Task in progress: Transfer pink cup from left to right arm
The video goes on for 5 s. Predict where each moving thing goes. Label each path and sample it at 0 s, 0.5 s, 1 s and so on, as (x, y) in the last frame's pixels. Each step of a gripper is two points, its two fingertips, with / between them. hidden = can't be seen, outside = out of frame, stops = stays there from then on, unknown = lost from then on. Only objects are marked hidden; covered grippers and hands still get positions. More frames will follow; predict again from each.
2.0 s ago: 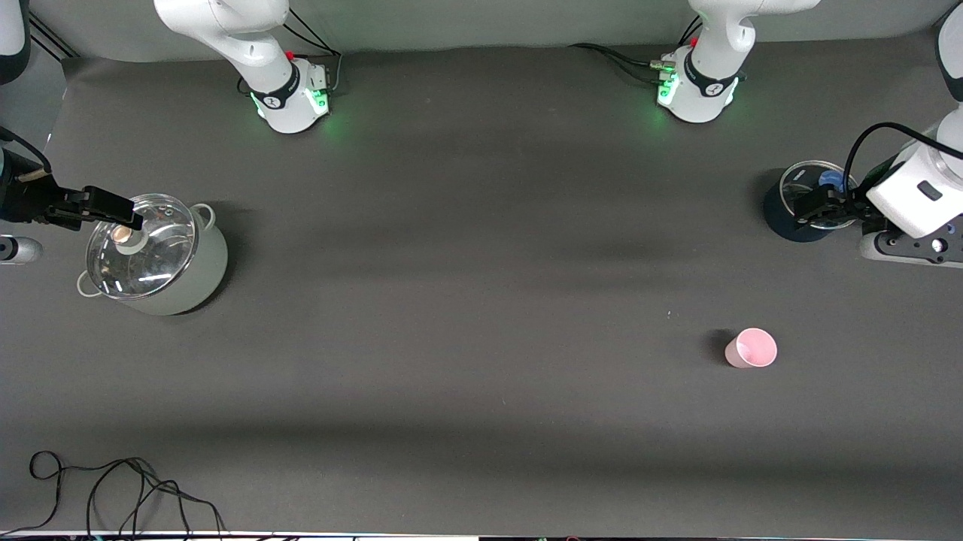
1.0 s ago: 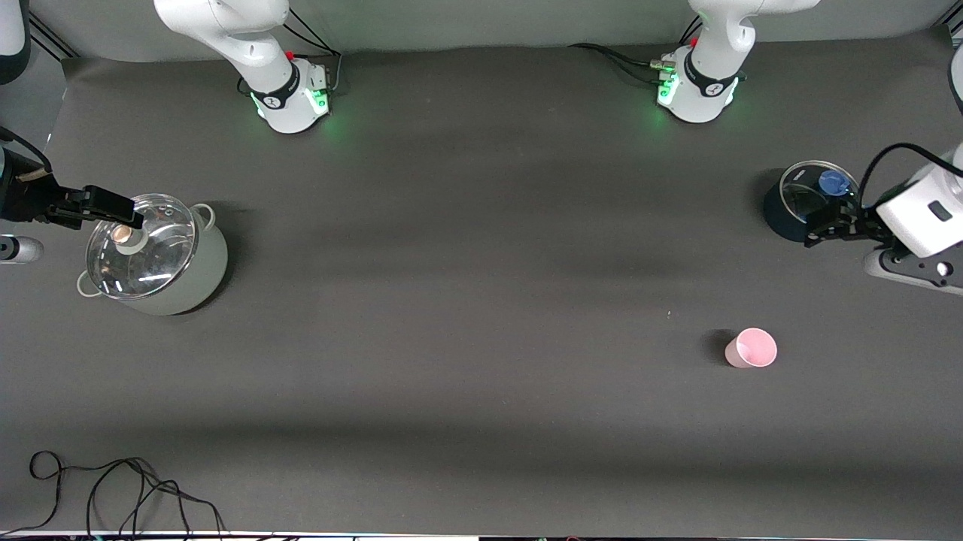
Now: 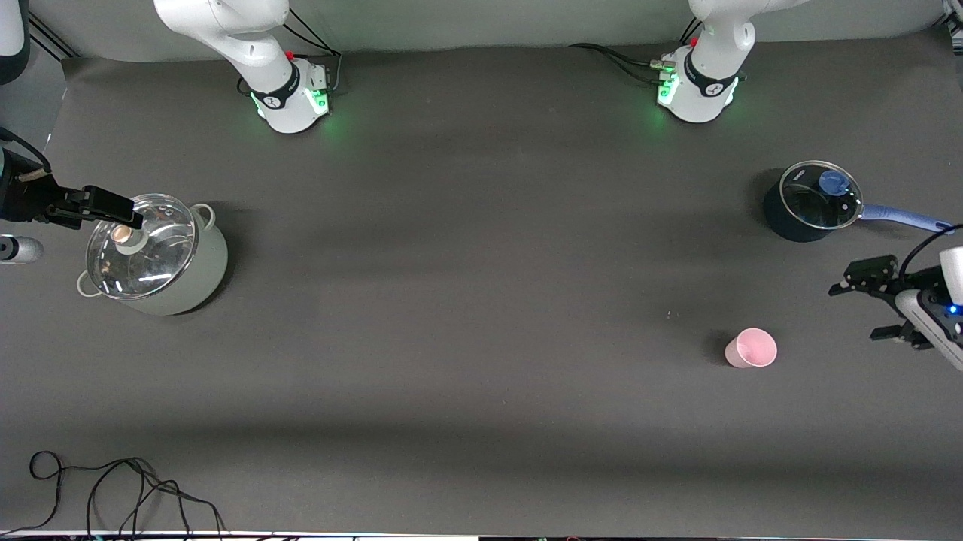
pink cup: (751, 349) (751, 349) (751, 349) (751, 349) (751, 349) (751, 349) (752, 352) (753, 362) (747, 374) (671, 359) (560, 313)
robot's left gripper: (832, 293)/(870, 334) (821, 320)/(842, 363) (791, 329)/(807, 371) (766, 324)/(782, 364) (750, 326)/(767, 365) (737, 333)/(755, 372) (734, 338)/(751, 375) (735, 347)/(748, 374) (728, 365)/(743, 395) (649, 345)/(664, 379) (544, 309)/(563, 345)
robot's right gripper: (83, 223)/(139, 223) (83, 223)/(139, 223) (83, 223)/(139, 223) (83, 223)/(139, 223) (83, 223)/(139, 223) (83, 223)/(139, 223) (83, 223)/(139, 223) (83, 223)/(139, 223) (81, 223)/(137, 223) (94, 230)/(150, 229) (102, 234)/(160, 233)

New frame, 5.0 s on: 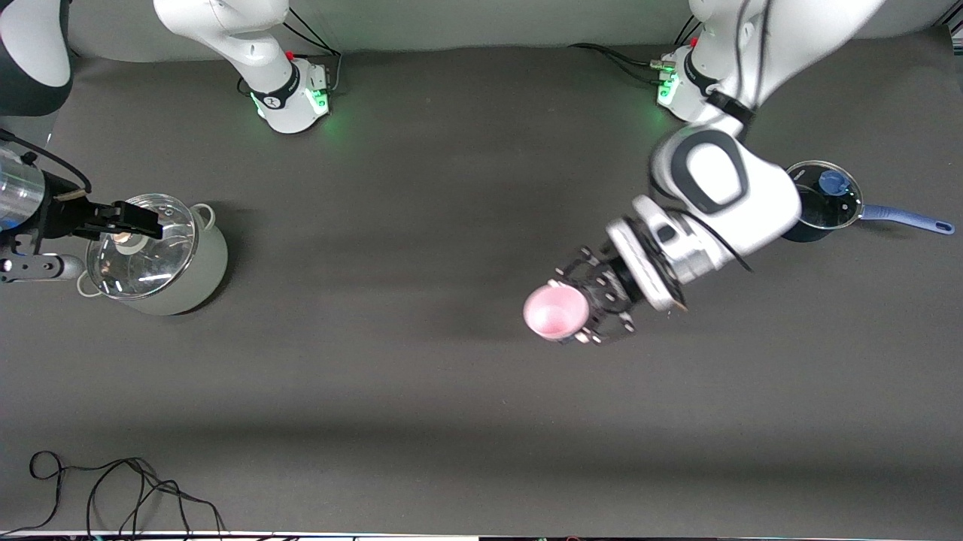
pink cup: (555, 311) (474, 242) (458, 229) (453, 224) (454, 225) (455, 227) (456, 229) (457, 230) (457, 229) (450, 224) (446, 221)
robot's left gripper: (540, 306)/(559, 342) (458, 236)/(479, 270) (441, 220)/(462, 254) (441, 221)/(462, 255) (442, 222)/(464, 256) (444, 224)/(466, 258) (445, 225)/(467, 259) (445, 225)/(468, 259) (445, 226)/(468, 260) (439, 220)/(461, 253) (436, 216)/(457, 250)
robot's right gripper: (101, 234)/(159, 233) (126, 222)/(175, 239) (217, 183)/(253, 217) (288, 148)/(319, 189) (372, 165)/(410, 202) (397, 170)/(438, 203) (406, 177)/(449, 208) (407, 184)/(449, 216) (410, 192)/(450, 223) (426, 208)/(440, 219) (433, 214)/(435, 216)

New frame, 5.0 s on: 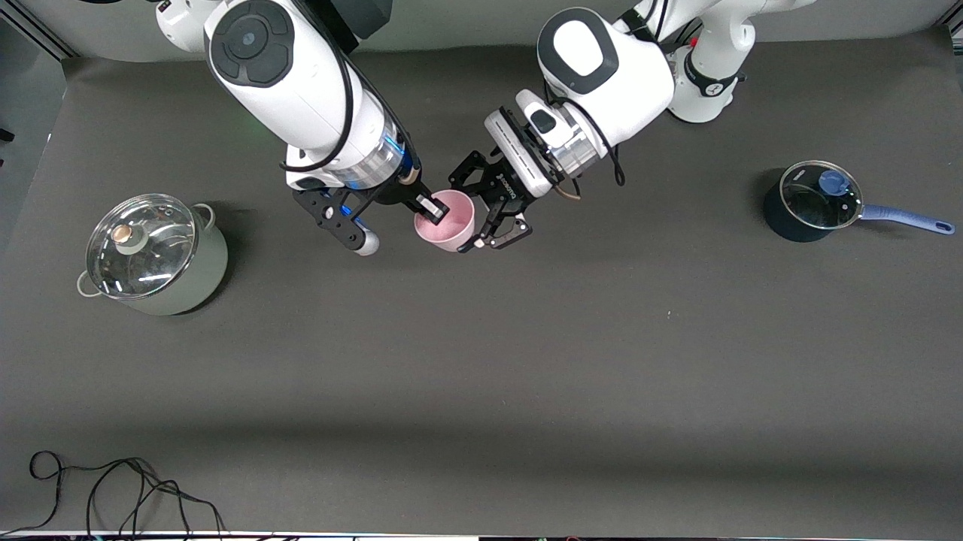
pink cup: (445, 221) (418, 237) (358, 252) (258, 263) (192, 272) (191, 297) (219, 306) (247, 305) (258, 307) stops
robot's left gripper: (436, 216)/(457, 250) (439, 217)/(465, 257) (451, 225)/(484, 272) (492, 267)/(525, 312) (542, 284)/(567, 332) (626, 261)/(645, 306) (725, 238)/(764, 273) (772, 236)/(832, 253) (803, 236)/(865, 242) (794, 243)/(856, 244) (810, 242)/(872, 240)
robot's right gripper: (433, 214)/(435, 216) (425, 220)/(427, 221) (368, 244)/(370, 246) (237, 261)/(240, 262) (175, 273)/(178, 274) (178, 299)/(180, 299) (204, 310)/(207, 311) (239, 306)/(241, 306) (246, 308)/(248, 309) (238, 309)/(255, 311) (207, 312)/(243, 315)

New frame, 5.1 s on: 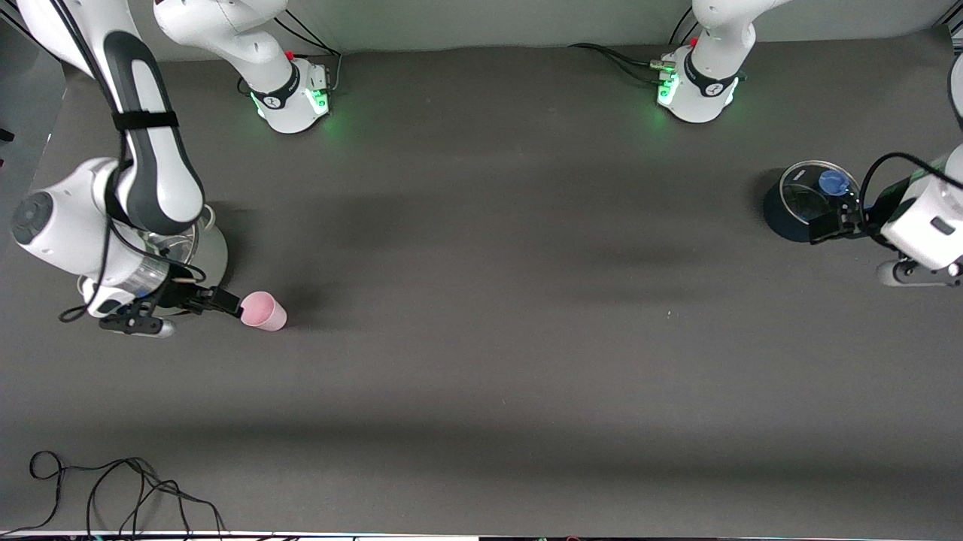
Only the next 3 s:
robot's right gripper: (201, 310)/(238, 313) (155, 277)/(199, 281) (92, 219)/(143, 227) (89, 216)/(140, 224) (84, 215)/(134, 224) (96, 217)/(149, 222) (81, 228)/(136, 231)

